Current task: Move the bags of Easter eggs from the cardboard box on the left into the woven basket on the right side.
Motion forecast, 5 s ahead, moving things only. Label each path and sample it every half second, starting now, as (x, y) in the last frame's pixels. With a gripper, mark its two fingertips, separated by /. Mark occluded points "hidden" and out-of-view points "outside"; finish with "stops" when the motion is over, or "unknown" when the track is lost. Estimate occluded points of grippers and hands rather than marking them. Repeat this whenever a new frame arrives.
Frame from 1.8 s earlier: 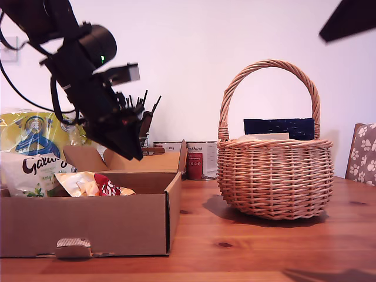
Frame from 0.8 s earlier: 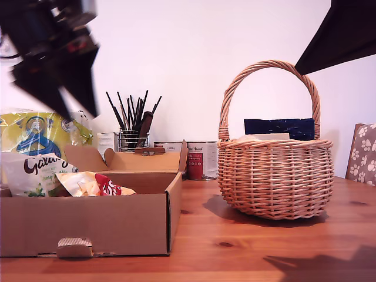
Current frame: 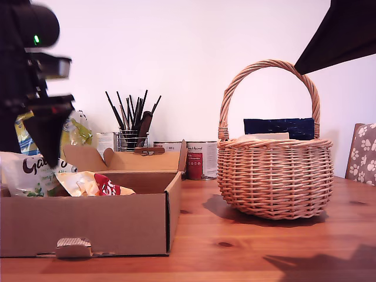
white Galaxy Easter egg bag: (40, 188) (42, 187) (44, 185) (48, 181) (88, 129) (136, 64) (203, 45) (251, 52) hidden hidden hidden
red and cream Easter egg bag: (99, 196) (100, 196) (94, 199) (95, 197) (94, 197) stops
robot's left gripper: (19, 160)/(53, 163) (38, 167)/(73, 162) (54, 177)/(81, 174) (64, 189)/(72, 189) (71, 138)/(76, 137) (137, 59)/(141, 57) (211, 8)/(214, 5) (271, 47)/(275, 46) (270, 87)/(274, 87) (268, 79)/(288, 84) (259, 86)/(283, 95)
robot's right gripper: (293, 72)/(294, 72) (293, 71)/(293, 72) (293, 71)/(293, 72) (293, 71)/(293, 72) (293, 71)/(293, 72) (309, 50)/(309, 50) outside outside stops

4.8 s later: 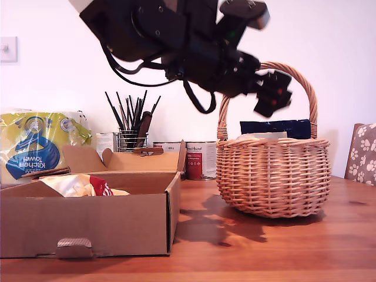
red and cream Easter egg bag: (91, 198) (91, 198) (91, 198) (91, 198) (91, 198) (89, 199) (93, 196) (122, 164) (147, 89) (140, 197) (126, 195)
open cardboard box: (89, 206) (89, 206) (89, 206) (89, 206) (89, 206) (89, 206) (89, 206) (90, 206) (95, 206) stops
robot's left gripper: (265, 89)/(291, 99) (235, 20)/(241, 21) (164, 68)/(165, 68) (104, 100)/(115, 100) (98, 153)/(127, 155) (80, 209)/(114, 212) (92, 208)/(101, 209) (121, 153)/(127, 152) (143, 77)/(148, 74) (182, 53)/(186, 52) (125, 106)/(148, 102)
robot's right gripper: outside outside (336, 12)/(336, 12) (321, 19)/(321, 20) (320, 19)/(321, 20) (320, 19)/(321, 19) (321, 21)/(322, 21) (325, 23)/(326, 23) outside outside outside

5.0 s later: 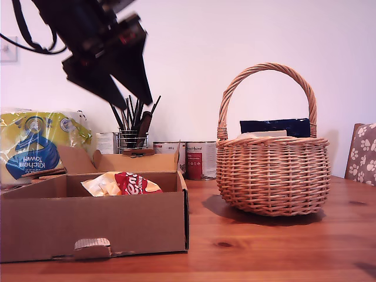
red and cream Easter egg bag: (126, 195) (126, 195) (125, 196) (123, 193) (135, 156) (149, 86) (223, 31) (258, 67) (283, 101) (274, 126) (274, 142)
robot's left gripper: (125, 106)/(148, 102) (128, 176)/(141, 189) (127, 188)/(142, 195) (131, 208)/(140, 211) (142, 173)/(146, 173) (138, 90)/(142, 87) (225, 34)/(231, 28) (281, 63)/(291, 60) (269, 99)/(278, 98) (259, 110)/(276, 109) (238, 72)/(277, 70)

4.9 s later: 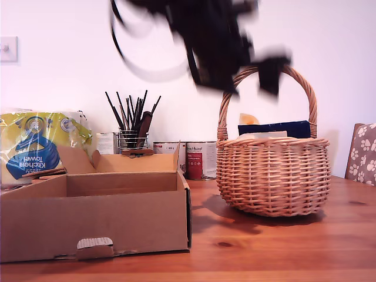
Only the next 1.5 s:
robot's left gripper: (242, 99)/(280, 99) (216, 36)/(234, 33) (166, 25)/(167, 24) (47, 28)/(47, 28)

